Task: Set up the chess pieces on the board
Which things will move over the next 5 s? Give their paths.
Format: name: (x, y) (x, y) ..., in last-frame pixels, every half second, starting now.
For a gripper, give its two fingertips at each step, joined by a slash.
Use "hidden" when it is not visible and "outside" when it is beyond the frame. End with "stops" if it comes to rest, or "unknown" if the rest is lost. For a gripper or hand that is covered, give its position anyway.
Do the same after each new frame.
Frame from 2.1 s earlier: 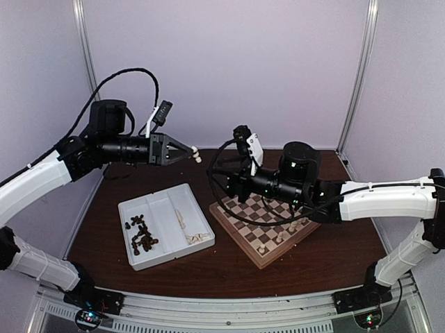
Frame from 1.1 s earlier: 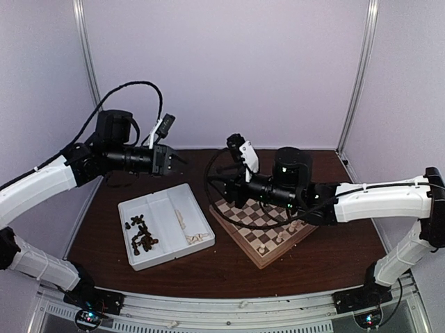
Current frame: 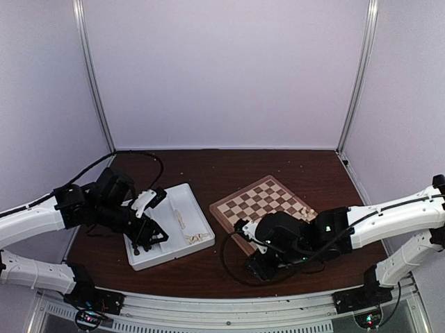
robot's left gripper: (160, 232)/(167, 238) (160, 233)/(168, 239) (161, 238)/(168, 243) (154, 250)/(162, 255) (149, 268)/(157, 274) (148, 267)/(155, 272) (147, 268)/(154, 273) (146, 267)/(154, 273) (146, 266)/(154, 271) (149, 252)/(158, 256) (152, 251)/(162, 254)
robot's right gripper: (243, 268)/(254, 258) (239, 280)/(248, 268) (238, 316)/(244, 301) (224, 327)/(232, 313) (221, 328)/(229, 318) (219, 327)/(227, 318) (219, 329)/(226, 322) (219, 327)/(222, 324) (221, 309)/(224, 307) (233, 247)/(236, 245) (251, 220)/(255, 219)

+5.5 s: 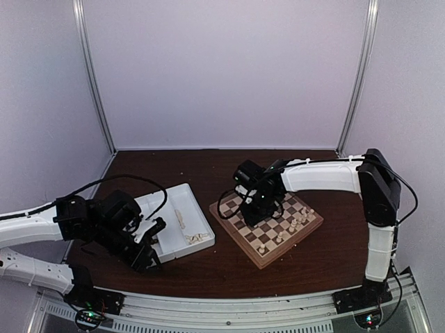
robot's left gripper: (152, 264)/(162, 270) (151, 265)/(161, 273) (151, 265)/(162, 273) (150, 261)/(163, 269) (148, 259)/(161, 264) (146, 276)/(157, 284) (140, 294)/(153, 308) (124, 321)/outside outside outside outside
robot's right gripper: (248, 223)/(257, 218) (247, 212)/(257, 207) (247, 208)/(258, 203) (242, 217)/(251, 210) (210, 260)/(216, 249) (219, 257)/(225, 246) (233, 244)/(239, 234) (236, 244)/(242, 234) stops

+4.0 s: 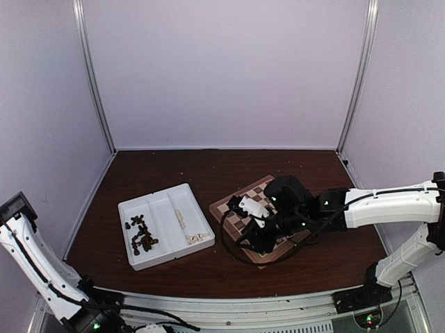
white chess pawn: hidden hidden hidden hidden hidden hidden (225, 236) (242, 221) (249, 213) hidden hidden
robot's left gripper: outside outside outside outside outside (193, 276)/(197, 279) (221, 238)/(224, 242) (239, 222)/(241, 226) (245, 214)/(247, 218) stops
robot's right gripper: (236, 245)/(242, 234) (238, 246)/(243, 236) (238, 246)/(243, 236) (238, 245)/(244, 235) (239, 246)/(244, 236) (256, 222)/(263, 215) (255, 206)/(262, 205) (253, 200)/(260, 202) (248, 207)/(255, 209) (247, 211)/(253, 214) (246, 212)/(250, 214)

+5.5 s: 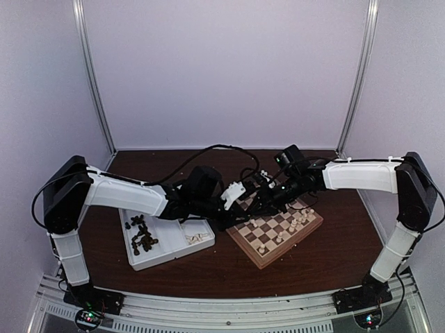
white chess pawn: hidden hidden (271, 205) (290, 197) (293, 200) (295, 207) (296, 212) (297, 215) stops
robot's left gripper: (246, 215)/(248, 219) (246, 212)/(252, 224) (236, 211)/(244, 225) (224, 198)/(240, 217) (217, 195)/(234, 214) (217, 196)/(234, 215) (219, 199)/(235, 217) stops
robot's right gripper: (247, 214)/(248, 215) (251, 211)/(252, 212) (277, 201)/(279, 201) (292, 193)/(294, 193) (294, 197)/(296, 196) (296, 205)/(298, 204) (298, 210)/(300, 209) stops

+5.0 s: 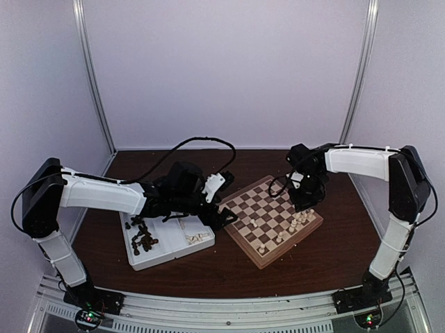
white chess pawn: (254, 223) (254, 223) (254, 223) (254, 223) (254, 223) (251, 221) (242, 216) (233, 211) (224, 207) (215, 202) (214, 201)
robot's left gripper: (221, 201)/(237, 218) (220, 201)/(235, 217) (208, 199)/(224, 213) (201, 198)/(218, 212) (201, 197)/(217, 211) (201, 197)/(217, 211) (201, 195)/(216, 202) (196, 195)/(209, 200) (194, 193)/(205, 217) (210, 187)/(218, 214) (213, 188)/(220, 208)
robot's right gripper: (297, 210)/(301, 209) (290, 206)/(294, 205) (261, 213)/(266, 211) (250, 219)/(256, 216) (252, 225)/(258, 222) (253, 223)/(255, 222) (253, 218)/(256, 216) (231, 207)/(234, 206) (219, 201)/(221, 202) (212, 199)/(214, 200) (210, 199)/(212, 200)

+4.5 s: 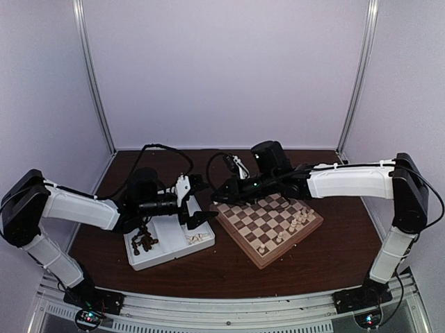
white chess pawn: (215, 202) (214, 201) (212, 199) (212, 198) (210, 197) (200, 197) (228, 240) (254, 291) (255, 291) (255, 291) hidden
robot's left gripper: (210, 187)/(218, 214) (213, 188)/(220, 208) (214, 191)/(219, 204) (215, 194)/(218, 202) (213, 195)/(216, 203) (205, 196)/(210, 198) (211, 185)/(214, 182) (204, 200)/(210, 199) (186, 210)/(200, 222) (178, 204)/(196, 217) (174, 202)/(194, 215)
robot's right gripper: (212, 199)/(214, 200) (210, 199)/(212, 200) (210, 199)/(212, 200) (210, 197)/(212, 198) (212, 193)/(219, 196) (224, 190)/(233, 191) (233, 183)/(244, 172) (240, 212)/(248, 206) (260, 262)/(270, 253) (253, 283)/(263, 274) (251, 293)/(259, 285)

